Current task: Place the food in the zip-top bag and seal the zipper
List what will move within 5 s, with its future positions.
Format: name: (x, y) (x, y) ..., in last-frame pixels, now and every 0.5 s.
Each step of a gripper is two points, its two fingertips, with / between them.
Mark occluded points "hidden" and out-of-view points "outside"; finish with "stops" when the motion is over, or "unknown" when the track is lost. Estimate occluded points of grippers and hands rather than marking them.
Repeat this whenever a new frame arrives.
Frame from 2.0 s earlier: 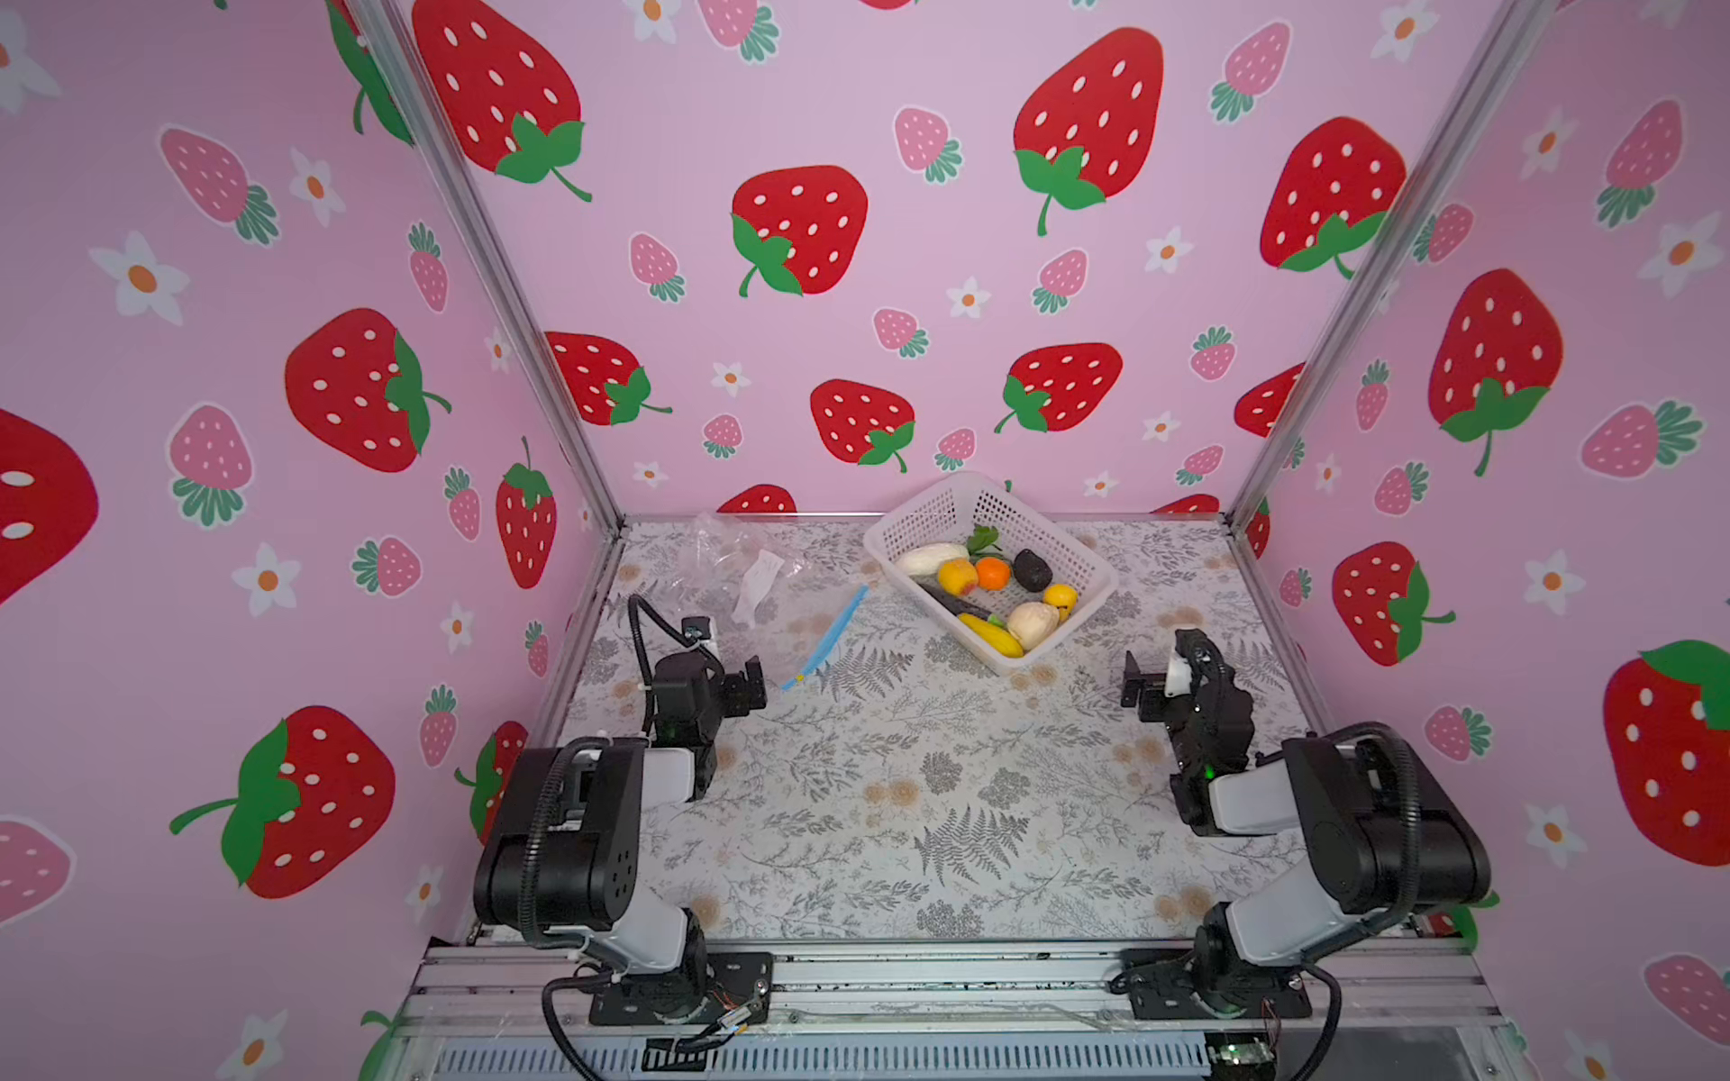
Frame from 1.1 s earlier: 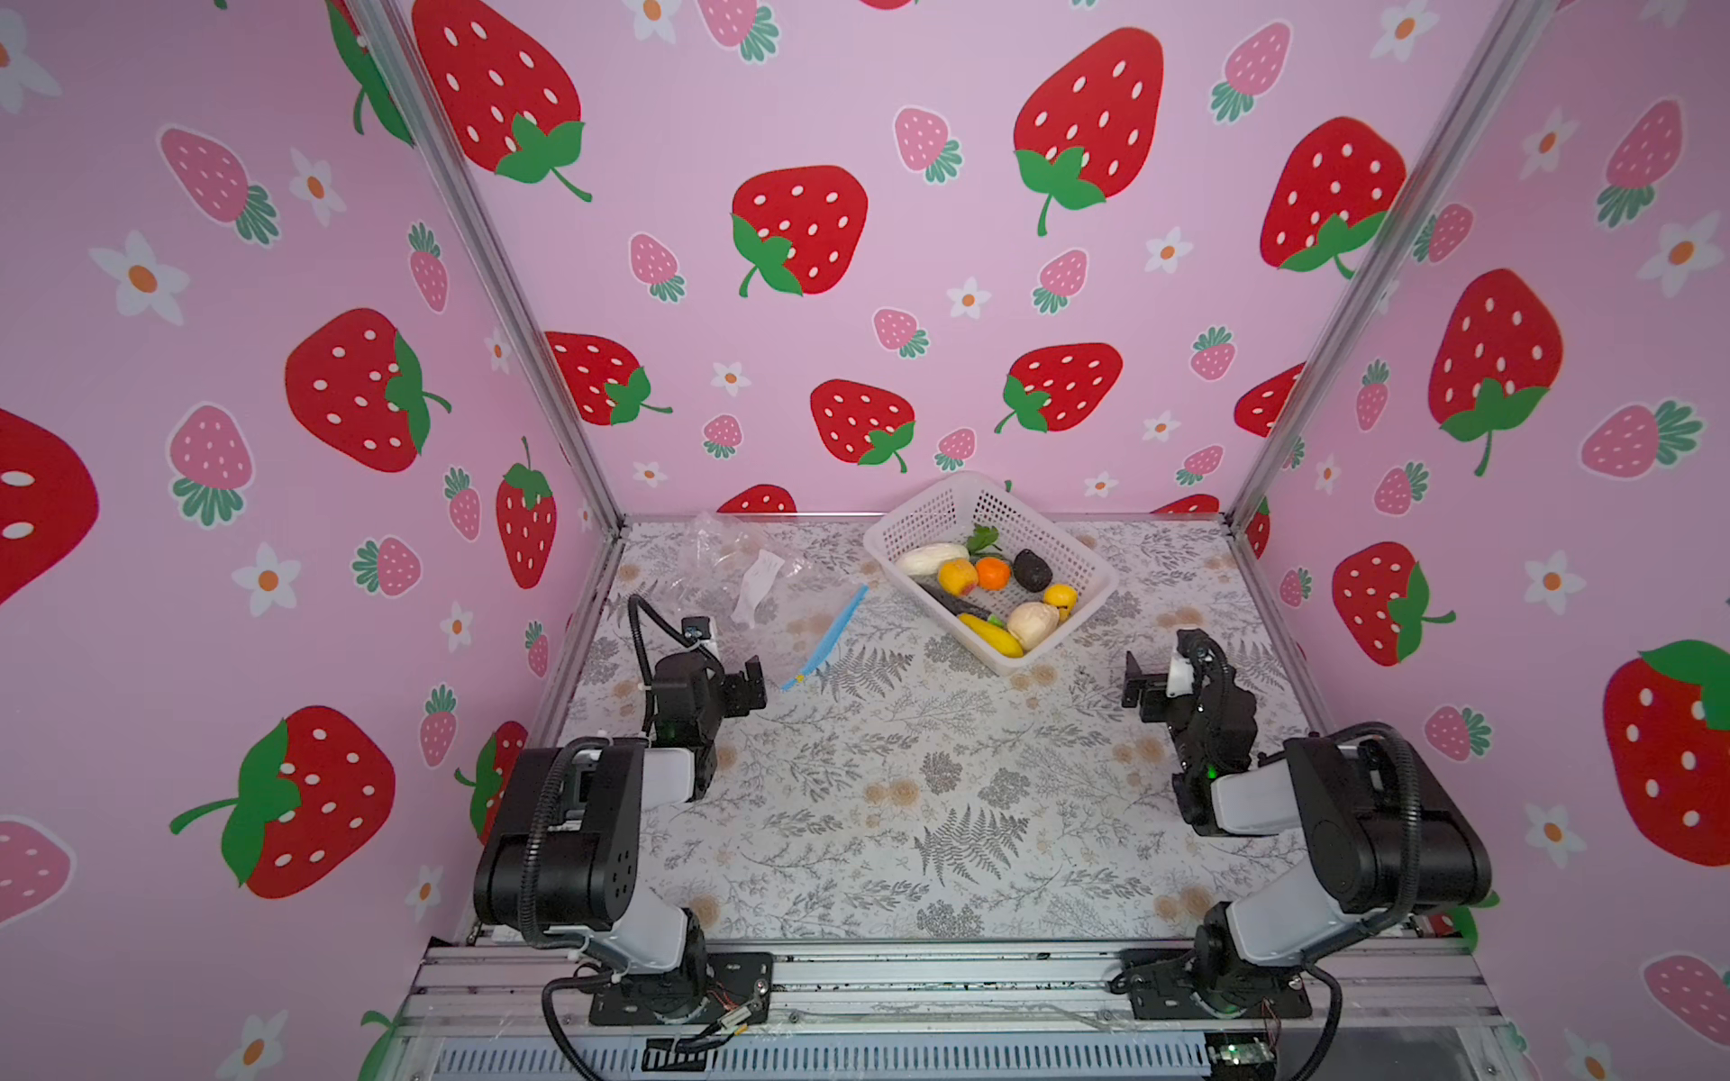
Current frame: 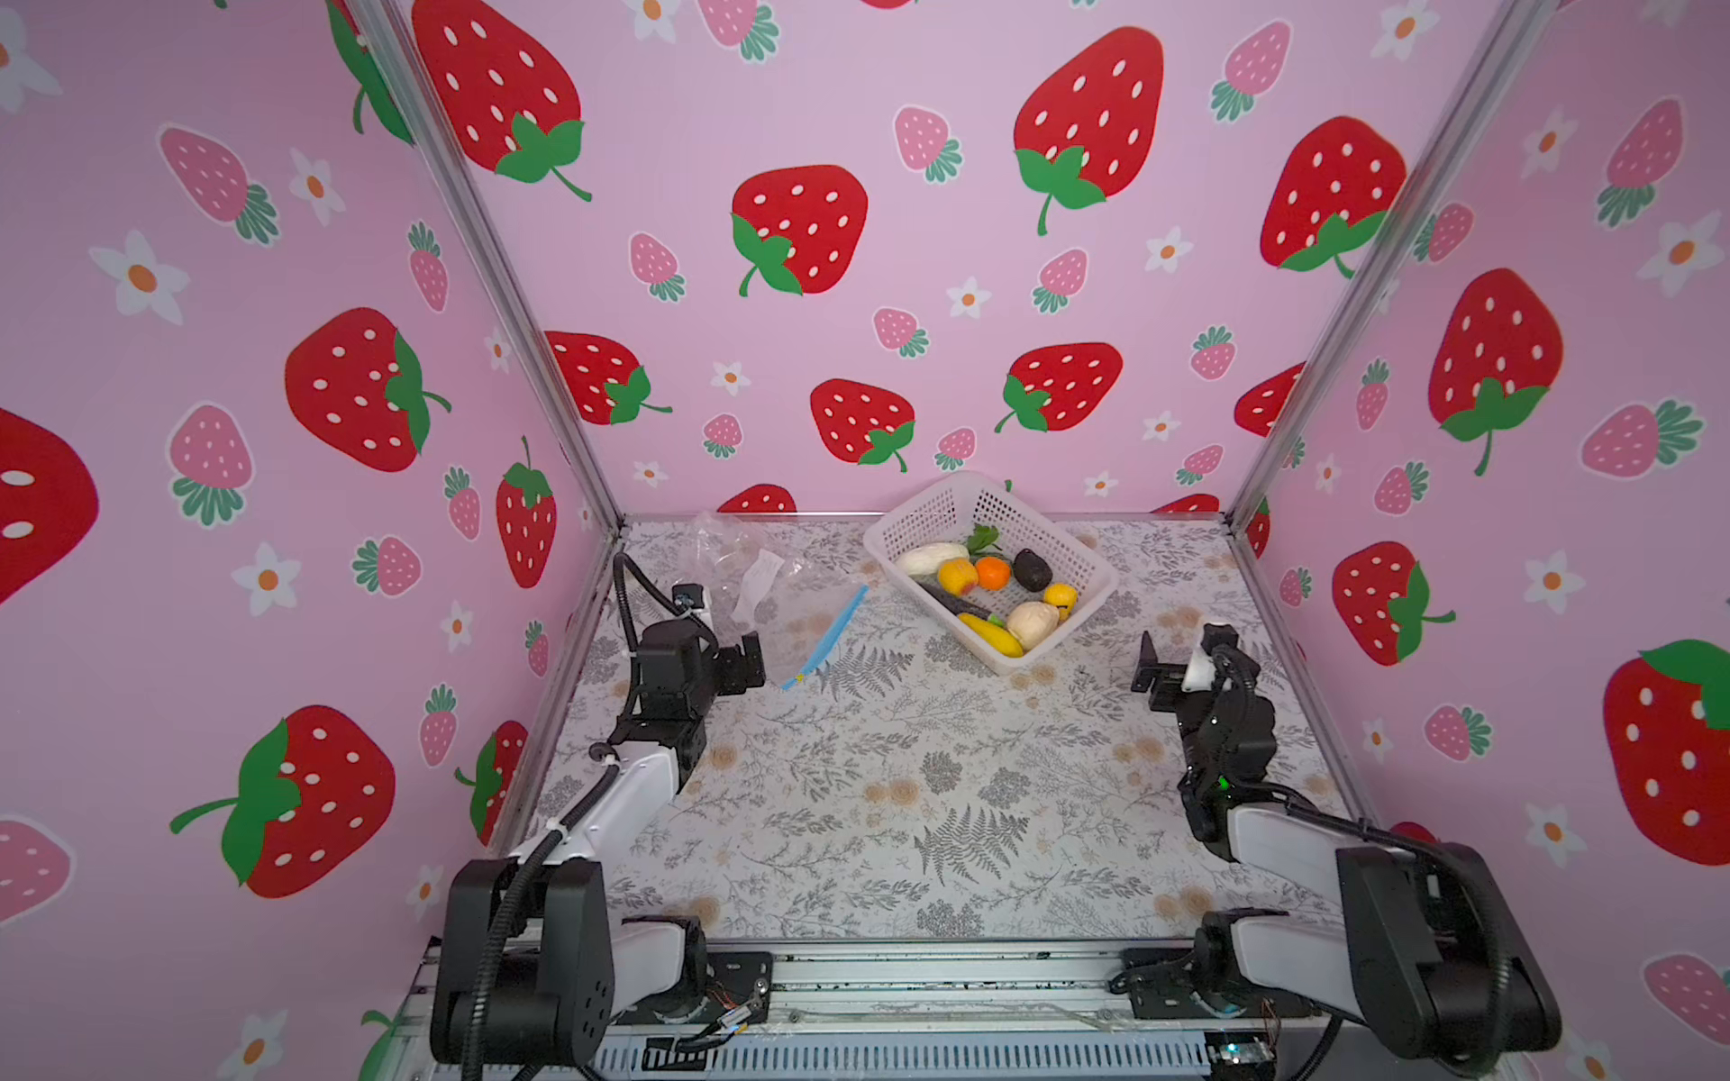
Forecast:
robot's left gripper: (688, 639)/(752, 636) (689, 658)/(735, 627) (709, 686)/(734, 654) (719, 672)/(736, 645) (723, 653)/(734, 635) (728, 650)/(731, 646) (721, 649)/(721, 649) (714, 658)/(731, 628) (720, 661)/(737, 629) (726, 649)/(735, 631) (728, 644)/(732, 636)
robot's right gripper: (1148, 635)/(1219, 642) (1059, 622)/(1115, 623) (1021, 633)/(1075, 626) (1022, 636)/(1076, 627) (1019, 638)/(1072, 626) (1016, 641)/(1066, 628) (1007, 620)/(1057, 615) (995, 631)/(1040, 626) stops

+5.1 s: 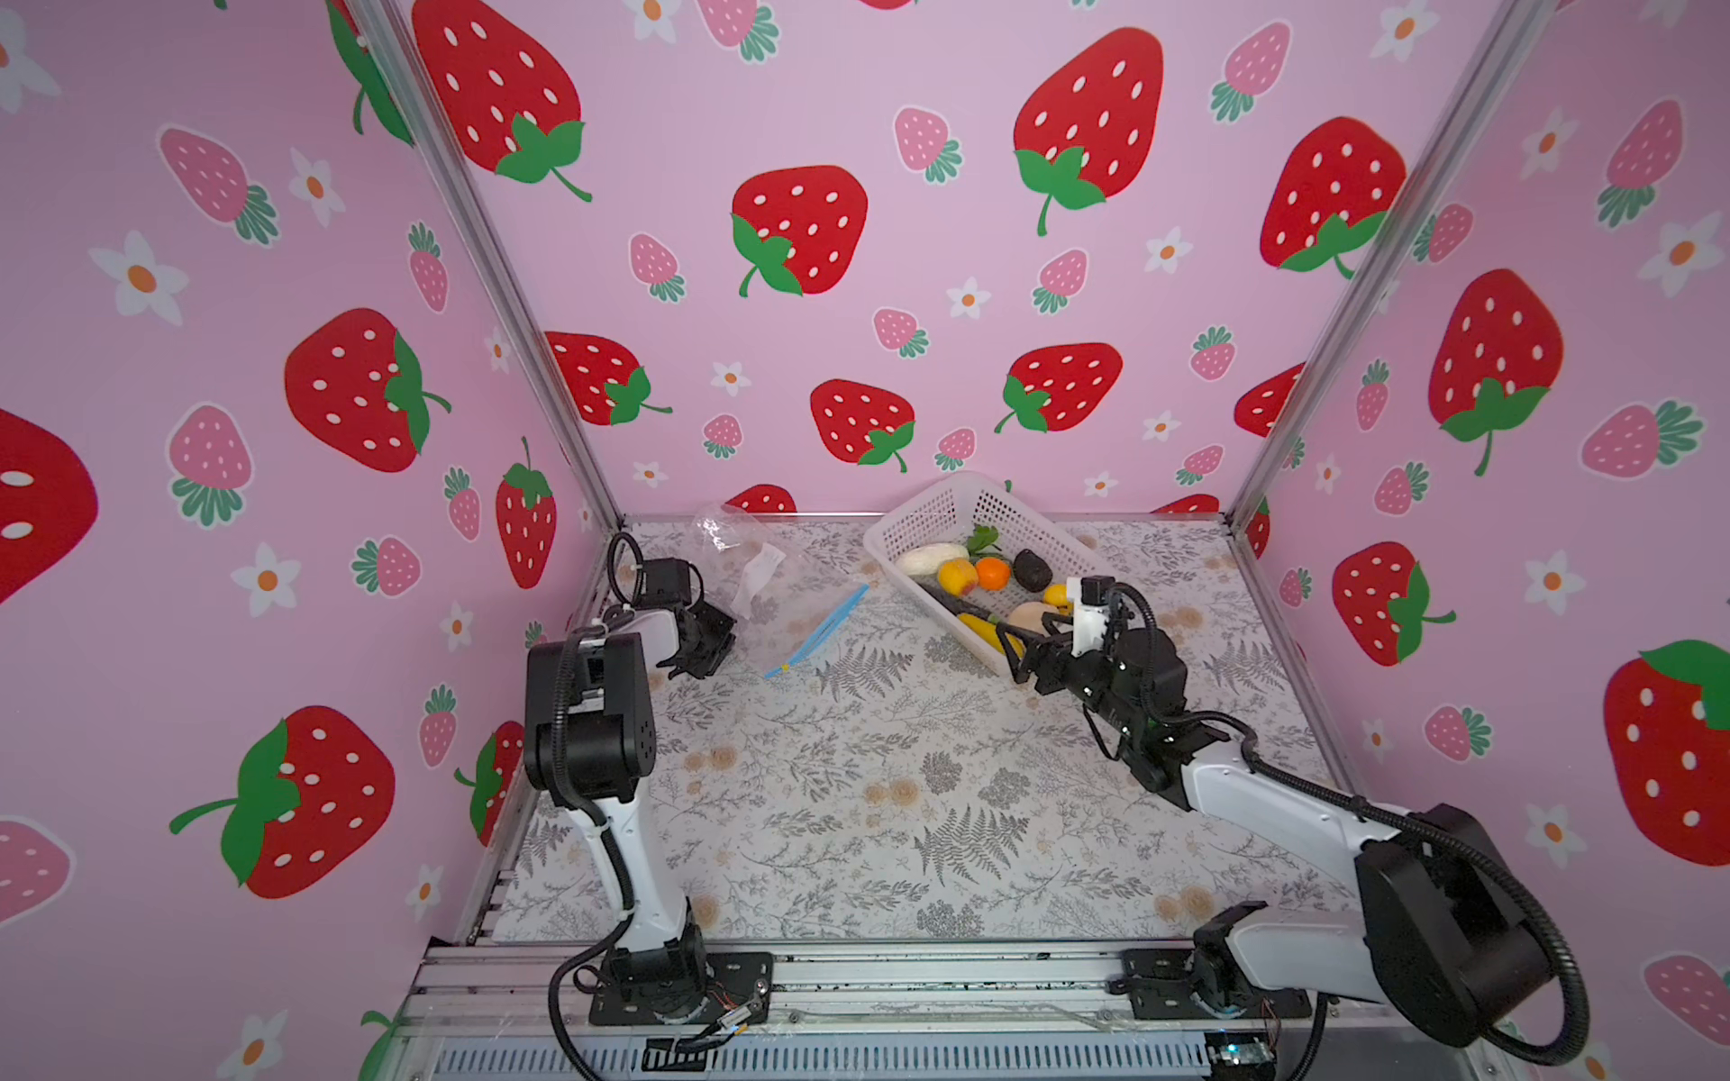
clear zip-top bag with blue zipper: (770, 592) (767, 597) (775, 648) (792, 704) (808, 740) (816, 739) (827, 729) stops
robot's left gripper: (728, 644)/(731, 639) (725, 642)/(725, 642) (723, 698)/(723, 698) (754, 769)/(754, 769) (765, 811)/(780, 797) (789, 821)/(819, 800) (839, 802)/(873, 788) (835, 731)/(892, 719) (782, 657)/(835, 636) stops
robot's right gripper: (999, 626)/(1040, 620) (997, 633)/(1034, 628) (952, 669)/(981, 667) (938, 686)/(966, 683) (935, 691)/(963, 690) (933, 694)/(963, 693) (935, 694)/(966, 694) (940, 694)/(974, 694) (1002, 636)/(1049, 652) (1010, 620)/(1060, 644) (1039, 627)/(1073, 642)

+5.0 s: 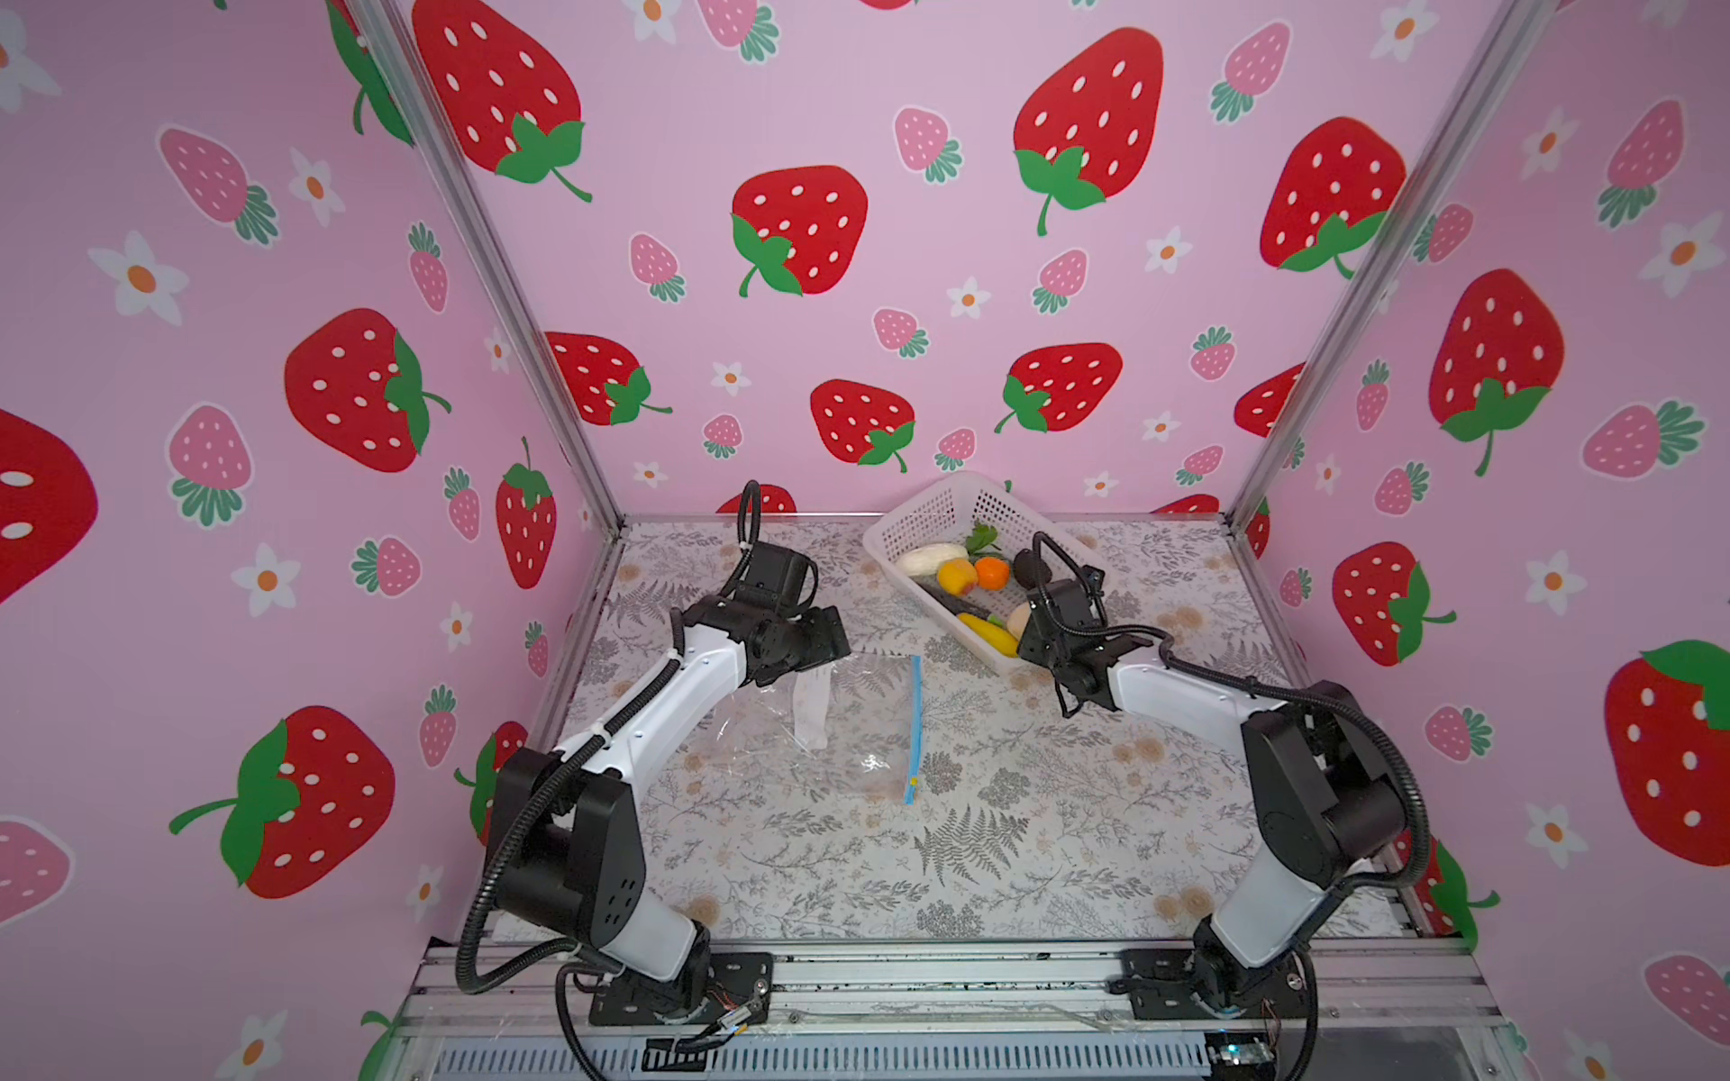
white plastic basket: (989, 570) (1001, 575) (1018, 578) (1037, 580) (1056, 582) (1074, 584) (1093, 588) stops
large round yellow fruit: (954, 576) (968, 585) (983, 595) (1003, 602) (1024, 608) (1044, 614) (1061, 620) stops
orange fruit: (992, 570) (1001, 575) (1011, 580) (1027, 584) (1044, 587) (1059, 590) (1071, 593) stops
white radish with green leaves: (943, 554) (952, 563) (959, 573) (975, 581) (995, 587) (1013, 594) (1023, 604) stops
dark avocado: (1030, 570) (1041, 570) (1048, 568) (1060, 568) (1075, 569) (1088, 571) stops
small yellow lemon: hidden (1073, 592) (1084, 585) (1099, 582) (1115, 580) (1129, 578) stops
round cream vegetable: (1033, 622) (1053, 622) (1076, 619) (1100, 616) (1122, 613) (1143, 611) (1155, 613) stops
yellow corn cob: (992, 635) (1019, 640) (1048, 643) (1073, 643) (1097, 643) (1120, 643) (1139, 643) stops
long dark eggplant: (951, 600) (972, 609) (993, 619) (1016, 626) (1039, 631) (1060, 636) (1075, 639) stops
robot's left gripper: (790, 659)/(842, 639) (800, 657)/(850, 638) (836, 593)/(882, 573) (897, 582)/(936, 565) (911, 593)/(944, 579) (976, 626)/(1013, 618) (976, 638)/(1016, 633) (844, 634)/(884, 621) (839, 672)/(881, 659) stops
robot's right gripper: (1036, 628)/(1071, 644) (1088, 613)/(1111, 624) (1123, 601)/(1137, 605) (1130, 565)/(1159, 575) (1122, 567)/(1164, 588) (1096, 635)/(1137, 658) (1072, 650)/(1112, 666) (953, 704)/(976, 702) (918, 739)/(930, 739) (906, 739)/(916, 739) (899, 739)/(901, 739)

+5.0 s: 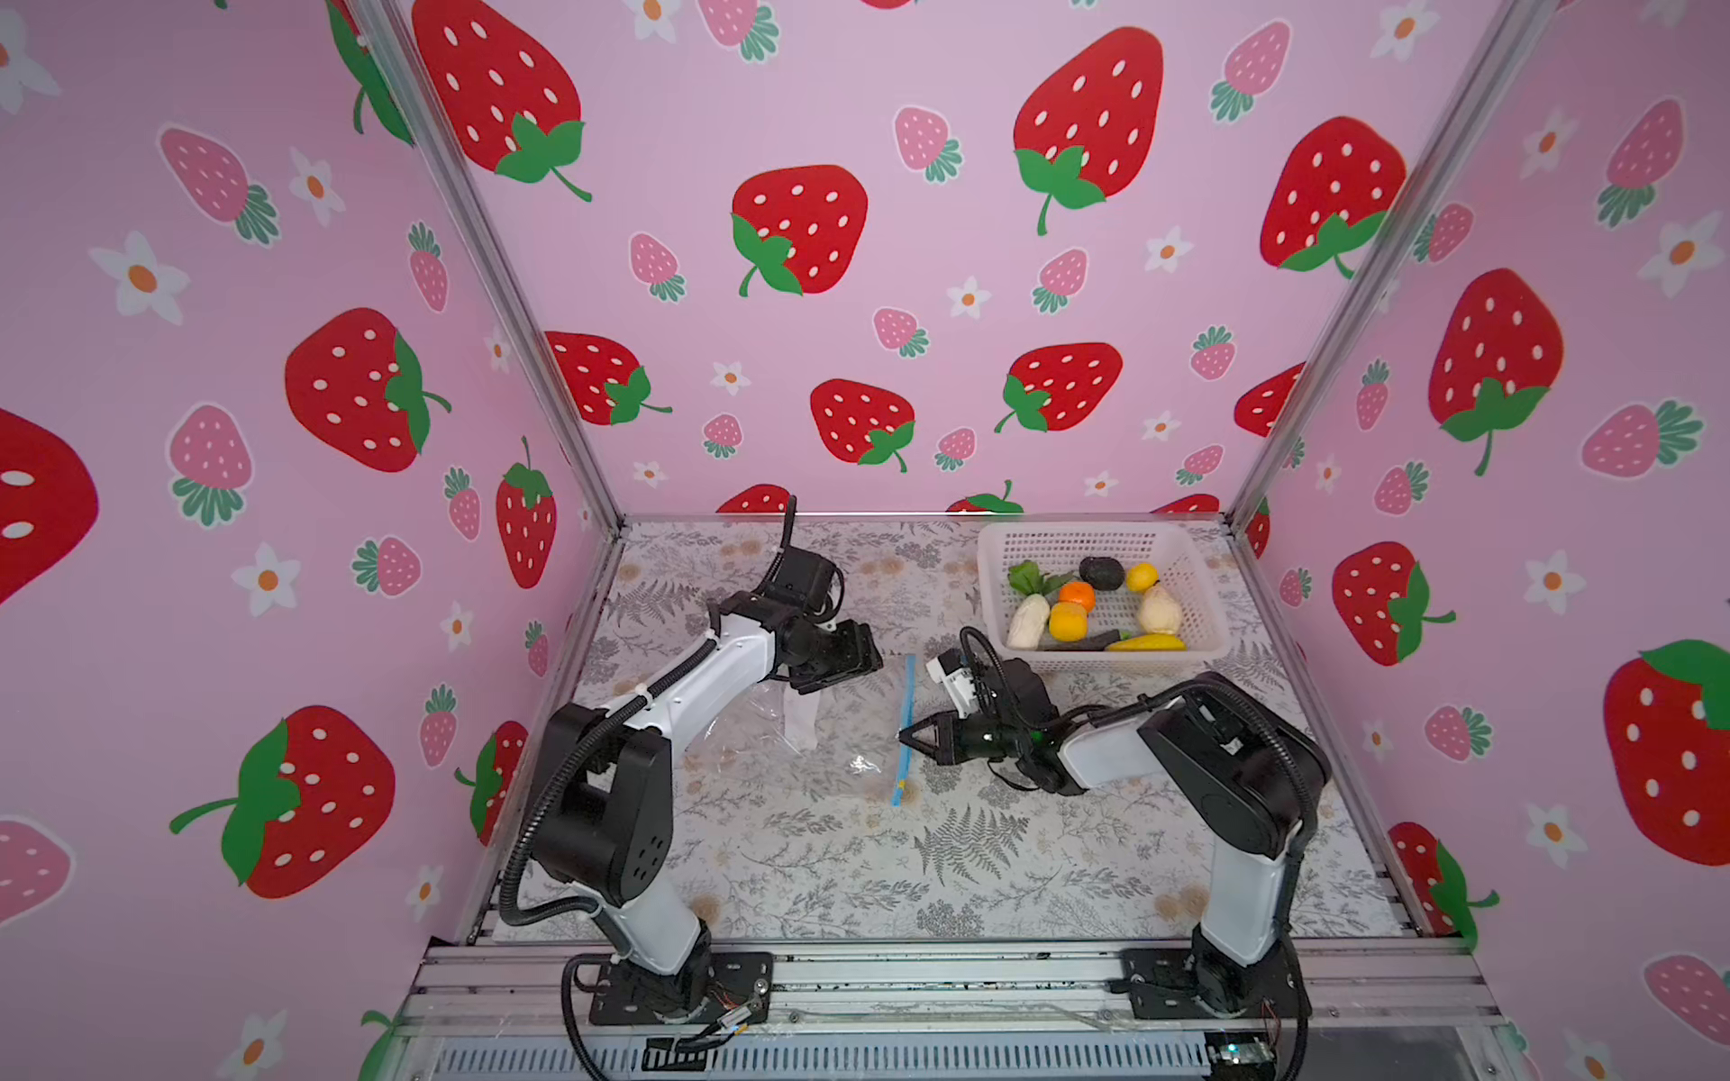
clear zip-top bag with blue zipper: (819, 722) (814, 716) (809, 712) (808, 708) (808, 704) (807, 702) (807, 698) (810, 693) (815, 688) (823, 686) (830, 684)
robot's left gripper: (840, 675)/(881, 662) (837, 677)/(878, 664) (851, 691)/(894, 687) (863, 701)/(895, 702) (874, 692)/(899, 694) (868, 692)/(884, 696) (874, 694)/(879, 696) (876, 698)/(877, 698) (880, 695)/(881, 695) (898, 679)/(898, 679) (906, 671)/(907, 671)
robot's right gripper: (899, 739)/(901, 739) (892, 720)/(892, 720) (885, 725)/(885, 725) (884, 723)/(884, 723) (877, 722)/(877, 722) (872, 718)/(872, 718) (869, 719)/(869, 718) (867, 728)/(871, 714) (912, 698)/(920, 681) (988, 594)/(1010, 590) (1035, 595)/(1068, 593)

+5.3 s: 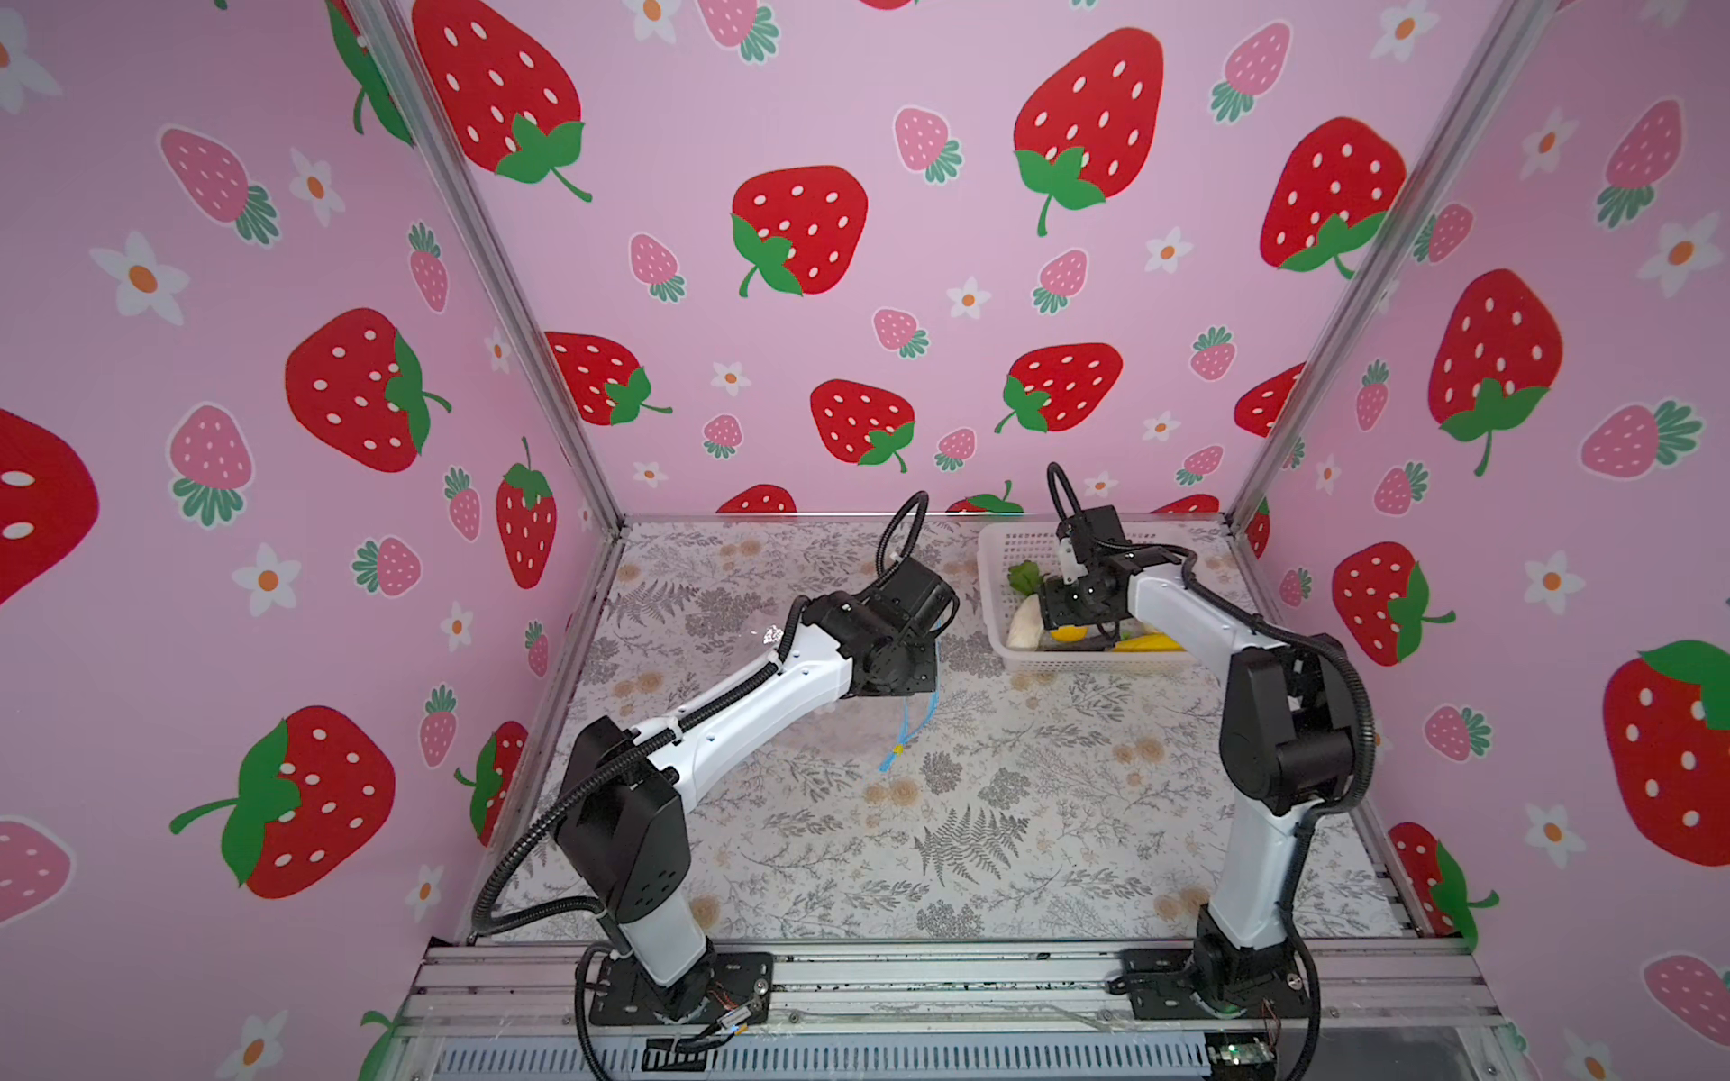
large round yellow fruit: (1068, 622) (1068, 622) (1069, 619) (1073, 611) (1077, 603) (1078, 600) (1078, 588) (1067, 586) (988, 631) (957, 643) (954, 654)
robot's left gripper: (906, 673)/(906, 673) (906, 674)/(906, 674) (906, 674)/(906, 674) (911, 672)/(912, 672) (918, 671)/(918, 671) (919, 666)/(920, 666) (926, 661)/(927, 661) (924, 659)/(924, 659) (928, 654)/(928, 654) (928, 653)/(928, 653) (932, 641)/(932, 641)
robot's right gripper: (1045, 611)/(1085, 608) (1051, 622)/(1092, 621) (1048, 621)/(1081, 621) (1059, 617)/(1090, 620) (1066, 605)/(1096, 607) (1066, 607)/(1096, 610) (1068, 589)/(1099, 593) (1054, 580)/(1081, 585) (964, 639)/(984, 636) (939, 648)/(954, 643) (932, 667)/(948, 663)

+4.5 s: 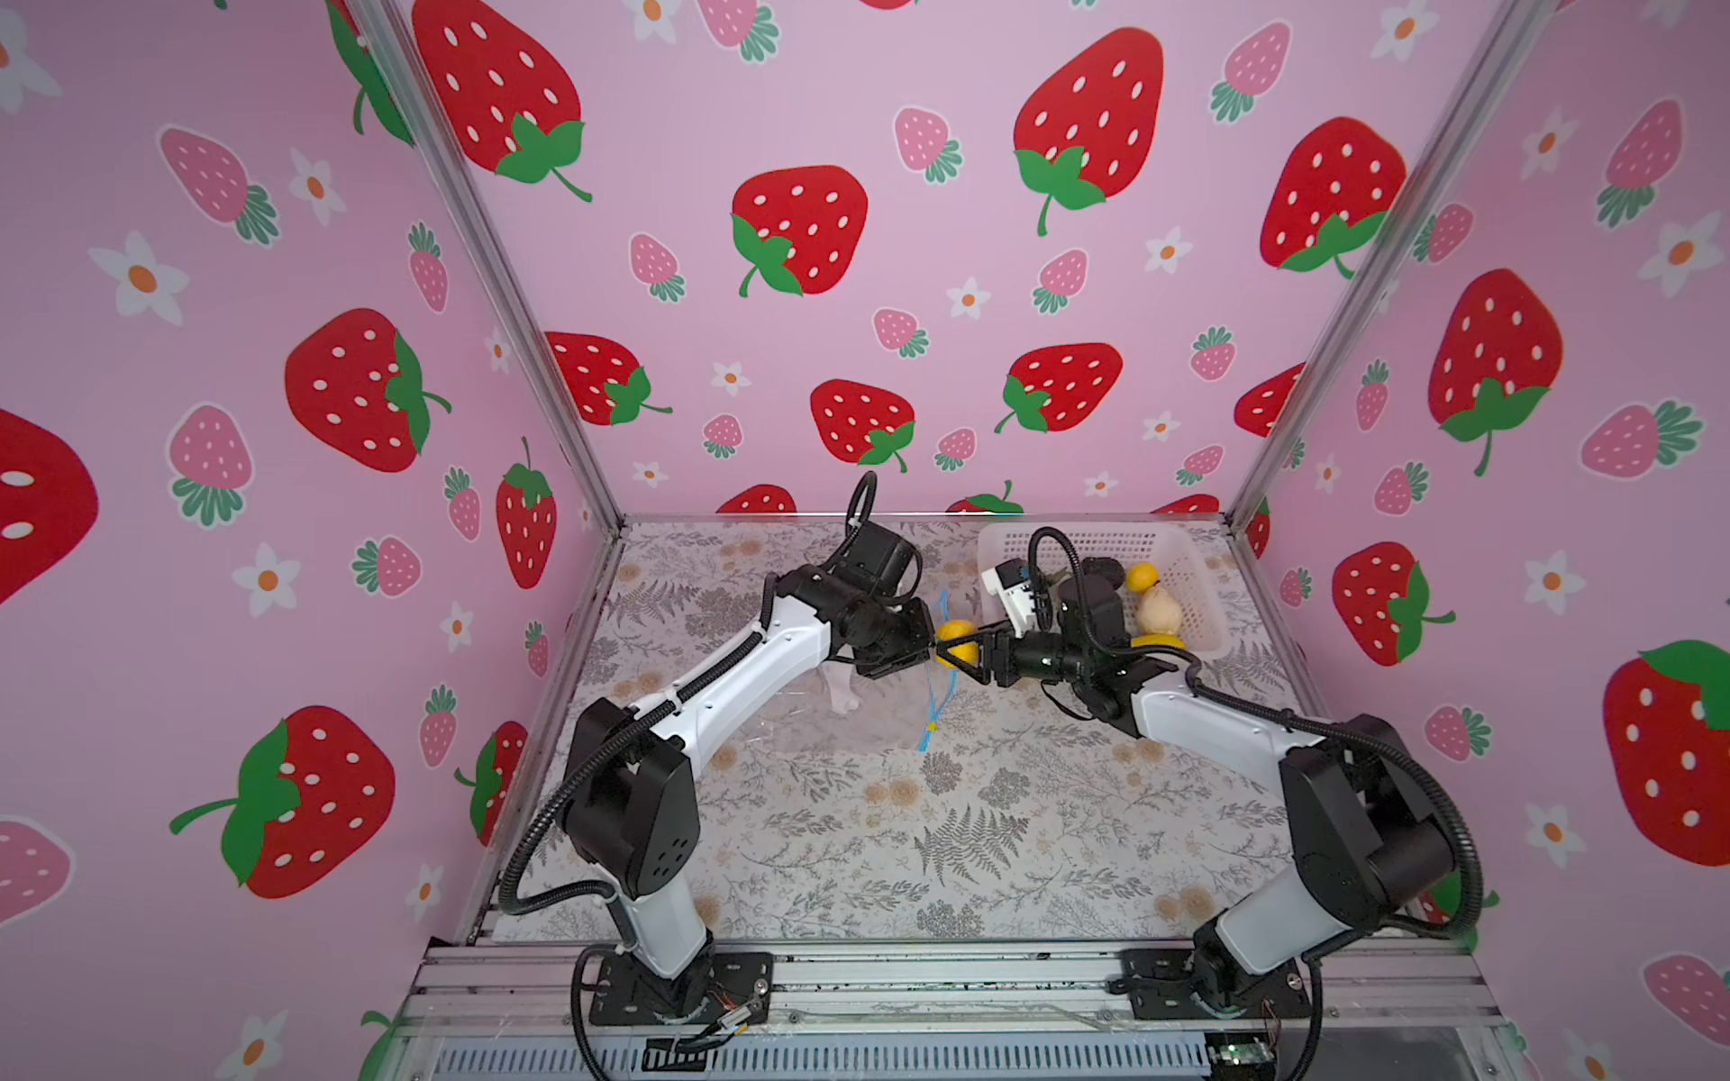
large round yellow fruit: (957, 643) (954, 654) (951, 665) (949, 667) (907, 689) (841, 693) (814, 689) stops
robot's right gripper: (939, 648)/(954, 643) (932, 667)/(948, 663) (924, 671)/(940, 667) (922, 674)/(939, 669) (921, 676)/(943, 669) (924, 676)/(946, 670) (972, 638)/(999, 632) (1038, 588)/(1071, 588) (1064, 584)/(1100, 586) stops

